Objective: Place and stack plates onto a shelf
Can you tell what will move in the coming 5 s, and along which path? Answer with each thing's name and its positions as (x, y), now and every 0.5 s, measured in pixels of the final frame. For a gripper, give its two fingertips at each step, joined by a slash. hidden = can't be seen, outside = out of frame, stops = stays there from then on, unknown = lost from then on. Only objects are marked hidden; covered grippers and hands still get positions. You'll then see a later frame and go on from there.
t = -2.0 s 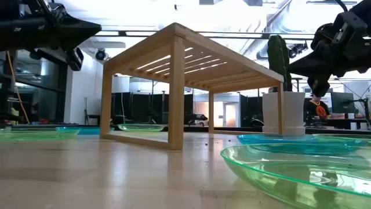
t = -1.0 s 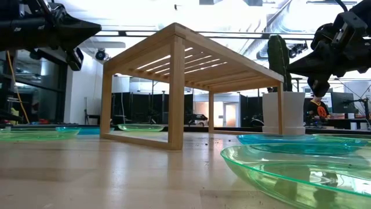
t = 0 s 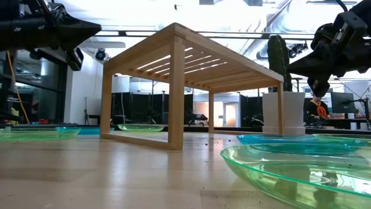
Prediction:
robot's right gripper: (288, 70)/(288, 70) (288, 70)/(288, 70) (288, 70)/(288, 70) (288, 70)/(288, 70) (288, 70)/(288, 70) (288, 70)/(288, 70) (288, 70)/(288, 70) (288, 70)/(288, 70) (282, 44)/(282, 44) outside outside

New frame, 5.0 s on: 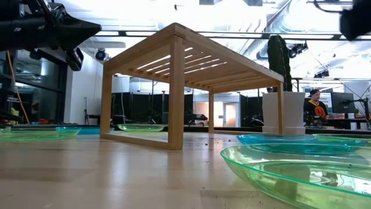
robot's right gripper: outside outside outside outside outside (268, 5)/(268, 5) (254, 63)/(254, 63) (249, 71)/(249, 71) (261, 54)/(266, 60) (312, 27)/(313, 40) (291, 8)/(292, 22)

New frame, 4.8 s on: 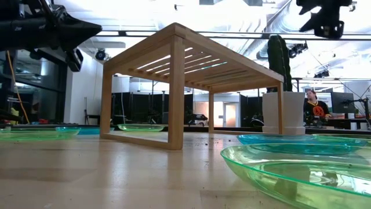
blue plastic plate: (85, 131) (85, 131) (85, 131) (85, 131) (85, 131) (85, 131) (85, 131) (85, 131) (87, 130) (90, 130) (103, 97)
robot's left gripper: (101, 28)/(101, 28) (104, 34)/(104, 34) (105, 34)/(105, 33) (108, 18)/(108, 18) (116, 38)/(120, 34) (80, 103)/(90, 102) (52, 125)/(66, 126) (52, 129)/(66, 127) (54, 133)/(68, 132) (64, 130)/(64, 130) (80, 91)/(80, 91)
robot's right gripper: (300, 16)/(302, 30) (304, 14)/(304, 29) (309, 39)/(309, 39) (287, 22)/(287, 22) (286, 24)/(286, 24) (287, 30)/(287, 30) (286, 34)/(286, 34) (285, 37)/(285, 37) stops

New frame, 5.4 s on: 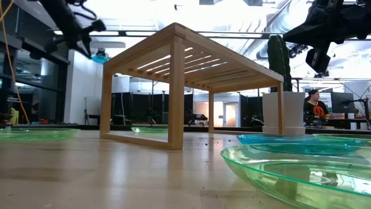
blue plastic plate: (115, 64) (173, 52) (199, 56) (217, 58) (222, 62) (222, 66) (222, 66) (222, 66) (223, 67) stops
robot's left gripper: (91, 58)/(91, 58) (159, 44)/(159, 44) (205, 50)/(205, 50) (201, 60)/(201, 60) (199, 61)/(202, 58) (194, 23)/(199, 16) outside outside outside outside outside
robot's right gripper: (284, 37)/(284, 37) (281, 33)/(281, 33) (281, 34)/(281, 34) (281, 34)/(281, 34) (280, 35)/(280, 35) (268, 20)/(268, 20) (236, 52)/(236, 52) (222, 65)/(222, 65) (220, 61)/(220, 61) (305, 40)/(305, 40) outside

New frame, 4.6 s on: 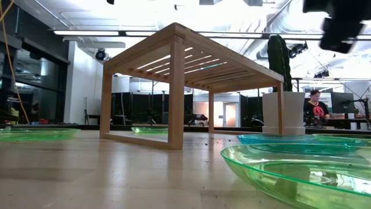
green plastic plate: (347, 140) (347, 140) (347, 140) (346, 140) (345, 140) (343, 140) (341, 140) (344, 124) (328, 48) (248, 17) (191, 33)
blue plastic plate: (301, 145) (301, 145) (301, 145) (301, 145) (301, 145) (297, 145) (284, 145) (271, 144) stops
robot's right gripper: (326, 48)/(326, 48) outside outside outside outside outside outside outside outside (252, 9)/(252, 9) (211, 44)/(211, 44)

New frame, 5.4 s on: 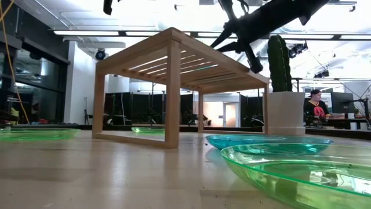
blue plastic plate: (218, 71) (212, 72) stops
blue plastic plate: (216, 70) (209, 71) stops
green plastic plate: (179, 51) (172, 53) (168, 57) stops
slatted wooden shelf: (181, 88) (176, 88) stops
robot's left gripper: outside outside outside outside outside outside outside outside (53, 27)/(34, 14) (13, 109)/outside (4, 143)/outside
robot's right gripper: (205, 54)/(205, 54) (200, 50)/(202, 54) (197, 42)/(203, 55) (238, 15)/(242, 28) (261, 11)/(264, 23) (256, 19)/(259, 30) (252, 15)/(256, 27) (252, 15)/(256, 27) (254, 20)/(258, 32) (255, 24)/(260, 35) (257, 26)/(261, 37)

